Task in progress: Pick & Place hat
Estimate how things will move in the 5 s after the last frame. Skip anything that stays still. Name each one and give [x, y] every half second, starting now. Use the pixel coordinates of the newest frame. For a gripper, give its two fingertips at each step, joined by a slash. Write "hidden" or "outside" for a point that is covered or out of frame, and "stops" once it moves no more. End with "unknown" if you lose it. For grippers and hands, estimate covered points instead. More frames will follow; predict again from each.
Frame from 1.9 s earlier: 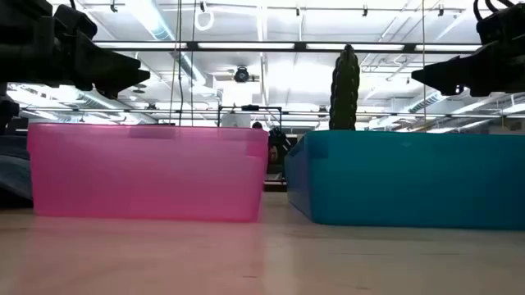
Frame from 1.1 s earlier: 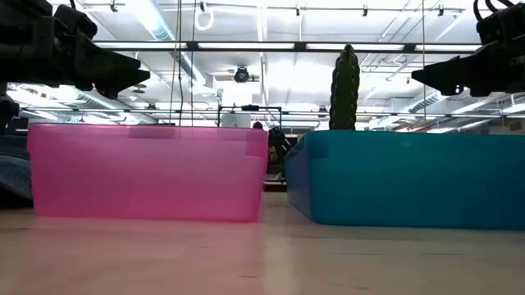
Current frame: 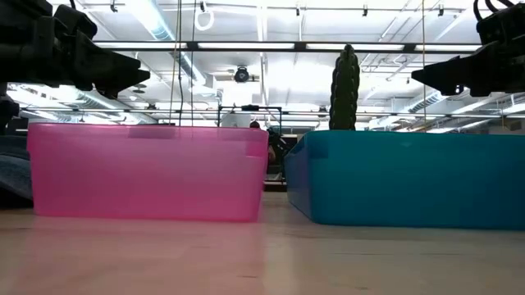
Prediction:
robot's right gripper: [422, 72]/[411, 75] [422, 72]/[411, 75] [422, 72]/[411, 75] [422, 72]/[411, 75] [422, 72]/[411, 75] [422, 72]/[411, 75] [422, 60]/[412, 64] outside/[429, 10] outside outside outside

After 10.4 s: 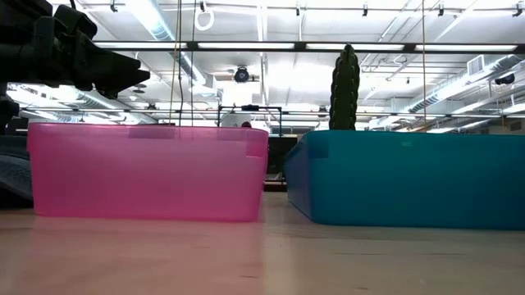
robot's right gripper: outside outside outside outside [400, 14]/[412, 21] [418, 64]/[432, 65] [435, 85]/[452, 87] [418, 126]/[436, 129] [410, 157]/[426, 161] [406, 163]/[422, 168] [404, 173]/[421, 176]

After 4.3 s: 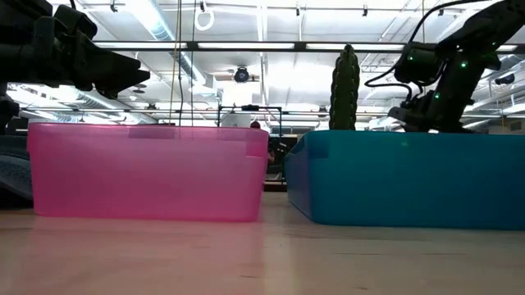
grey baseball cap: hidden hidden hidden hidden hidden hidden hidden [429, 139] [421, 110] [399, 94] [392, 95]
robot's right gripper: [406, 163]/[423, 167] [403, 165]/[420, 169] [392, 170]/[408, 174] [380, 163]/[394, 168] [386, 167]/[400, 172] [402, 176]/[413, 178] [410, 172]/[410, 172] [418, 123]/[418, 123] [419, 96]/[419, 96] [408, 79]/[408, 79] [408, 77]/[408, 77]

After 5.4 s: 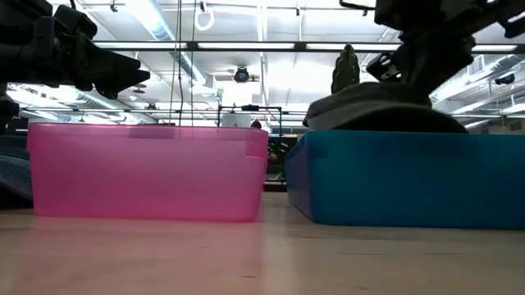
grey baseball cap: [384, 122] [377, 152] hidden hidden hidden hidden hidden hidden hidden hidden hidden
dark baseball cap: hidden hidden hidden hidden hidden hidden hidden hidden hidden [523, 59] [469, 34]
robot's right gripper: [404, 107]/[404, 107] [404, 141]/[404, 141] [416, 143]/[403, 146] [406, 71]/[399, 92] [503, 53]/[501, 78] outside outside outside outside outside outside

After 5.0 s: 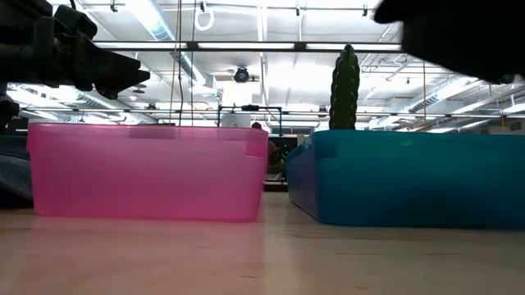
dark baseball cap: [469, 34] [416, 88] [395, 127] [384, 154] [384, 154] [382, 152] [382, 151] [382, 151] [386, 162] [386, 162] [383, 157]
teal plastic bin: [415, 179] [416, 179] [422, 179] stops
robot's right gripper: outside [425, 67]/[425, 67] [415, 127]/[415, 127] [409, 156]/[408, 156] [410, 156]/[405, 157] [419, 150]/[398, 154] [364, 96]/[346, 107] [320, 100]/[308, 109] [336, 155]/[324, 158] [330, 162]/[319, 165] [328, 120]/[317, 128]

